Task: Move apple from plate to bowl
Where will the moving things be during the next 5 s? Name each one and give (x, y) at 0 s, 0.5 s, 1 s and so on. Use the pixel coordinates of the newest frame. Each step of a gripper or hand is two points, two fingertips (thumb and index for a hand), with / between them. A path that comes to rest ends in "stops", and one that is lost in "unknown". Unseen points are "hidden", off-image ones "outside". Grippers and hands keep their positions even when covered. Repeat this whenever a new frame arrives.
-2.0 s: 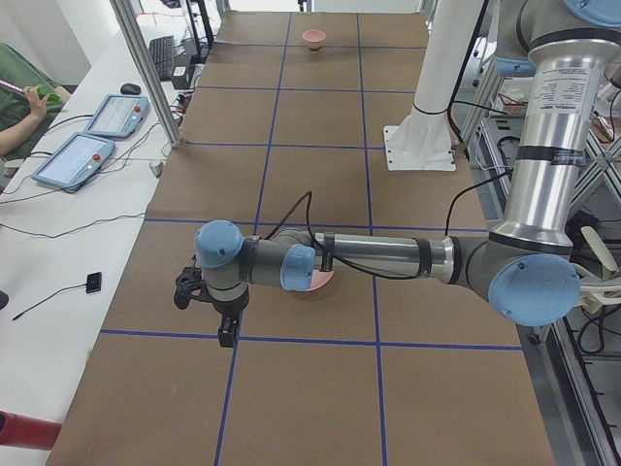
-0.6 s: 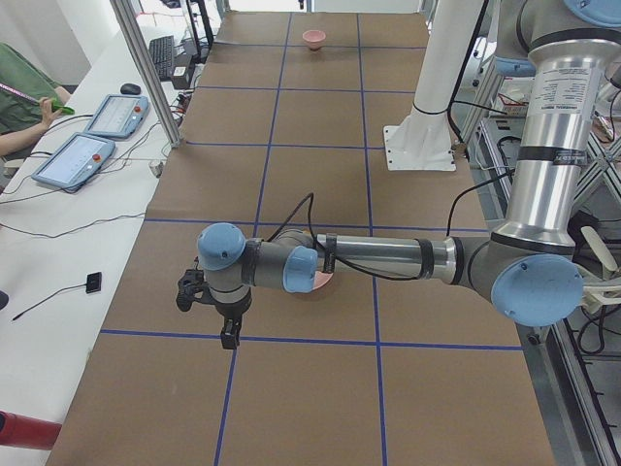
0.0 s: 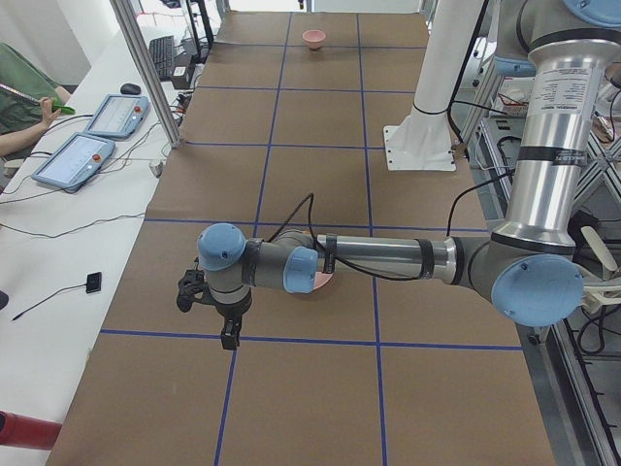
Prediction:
small pink bowl: (313, 40) (313, 40) (313, 40) (313, 40) (313, 40) (313, 40) (312, 39) (308, 38) (299, 38) (288, 39) (280, 42)
hand on the left: (60, 111)/(53, 99) (57, 112)/(53, 101) (56, 112)/(53, 101) (56, 110)/(54, 101) (56, 106)/(57, 101) (56, 102)/(61, 101) (53, 95)/(61, 98) (47, 84)/(55, 88) (47, 80)/(55, 85) (52, 80)/(60, 85) (55, 81)/(64, 86)
robot's left gripper: (235, 344)/(243, 309) (233, 340)/(241, 305) (232, 335)/(241, 301) (231, 333)/(240, 299) (231, 332)/(241, 298) (232, 331)/(241, 297) (232, 329)/(241, 295) (230, 323)/(240, 289) (228, 313)/(240, 281) (243, 282)/(252, 254) (284, 248)/(285, 223)
robot's right gripper: (303, 10)/(306, 1) (299, 9)/(302, 0) (301, 14)/(303, 6) (305, 23)/(306, 17) (310, 28)/(310, 22) (314, 34)/(313, 28) (315, 36)/(315, 32) (312, 35)/(312, 35) (295, 31)/(295, 31) (283, 32)/(283, 31) (280, 38)/(280, 38)

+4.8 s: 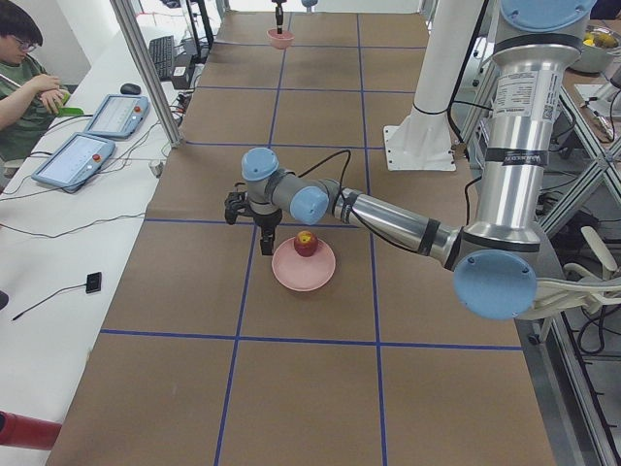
red apple: (306, 244) (306, 244) (306, 244) (306, 244) (305, 243) (305, 240) (304, 237) (302, 225) (300, 211) (297, 198) (295, 191)
small pink bowl: (280, 39) (279, 48) (280, 54) (283, 60) (286, 67) (291, 77) (296, 86) (293, 102) (288, 119) (284, 134) (282, 138)
hand on the left: (54, 81)/(63, 85) (56, 81)/(65, 88) (56, 82)/(61, 82) (56, 82)/(56, 76) (56, 82)/(55, 73) (58, 83)/(62, 80) (61, 83)/(68, 87) (61, 84)/(69, 89) stops
robot's left gripper: (270, 255)/(273, 229) (300, 245)/(300, 221) (307, 247)/(307, 223) (306, 251)/(305, 228) (306, 253)/(305, 230) (307, 253)/(307, 231) (307, 248)/(306, 229) (304, 227)/(302, 208) (301, 210)/(300, 192) (301, 209)/(299, 191) (299, 205)/(298, 187)
robot's right gripper: (281, 35)/(281, 35) (280, 44)/(280, 44) (281, 52)/(281, 52) (284, 58)/(284, 58) (287, 61)/(287, 60) (292, 68)/(292, 68) (297, 80)/(297, 80) (306, 101)/(306, 100) (295, 120)/(295, 120) (287, 129)/(288, 128) (283, 130)/(284, 127)

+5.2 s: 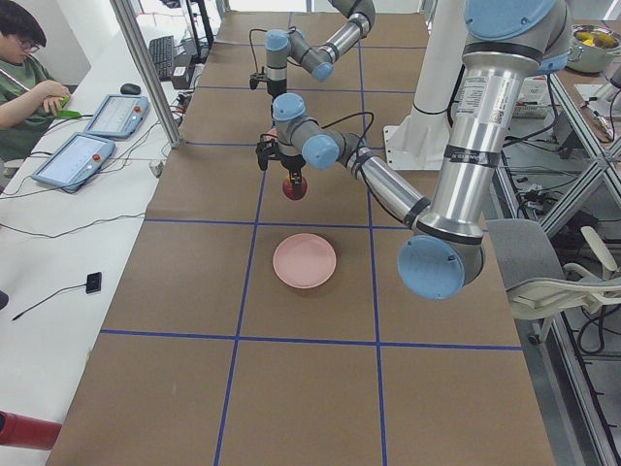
red apple: (294, 187) (288, 144) (283, 127) (279, 127) (279, 130) (280, 134) stops
robot's left gripper: (297, 194)/(295, 176) (293, 149)/(289, 133) (284, 129)/(280, 115) (282, 134)/(278, 121) (287, 138)/(283, 125) (288, 141)/(285, 128) (286, 143)/(282, 127) (272, 138)/(271, 122) (254, 162)/(258, 143) (232, 241)/(241, 217) (221, 325)/(233, 292)
robot's right gripper: (276, 125)/(278, 119) (262, 102)/(266, 93) (263, 78)/(266, 68) (265, 64)/(267, 55) (266, 56)/(268, 47) (268, 51)/(269, 42) (271, 48)/(271, 39) (281, 38)/(280, 29) (284, 26)/(284, 17) (289, 17)/(290, 8) (299, 12)/(301, 4)

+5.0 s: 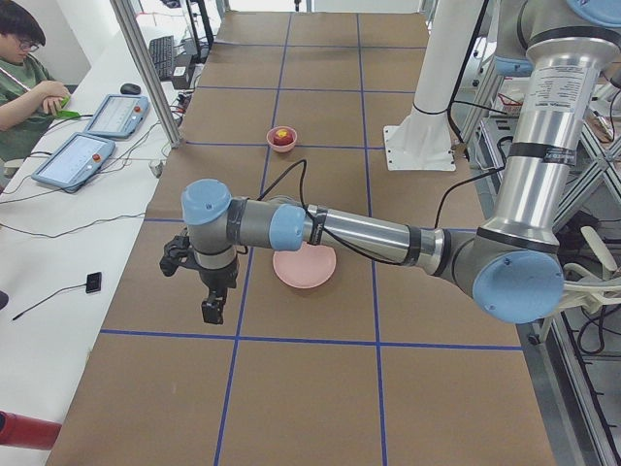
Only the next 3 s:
robot's left gripper: (220, 320)/(232, 288) (244, 369)/(254, 332) (257, 366)/(261, 328) (270, 353)/(271, 316) (272, 353)/(272, 316) stops

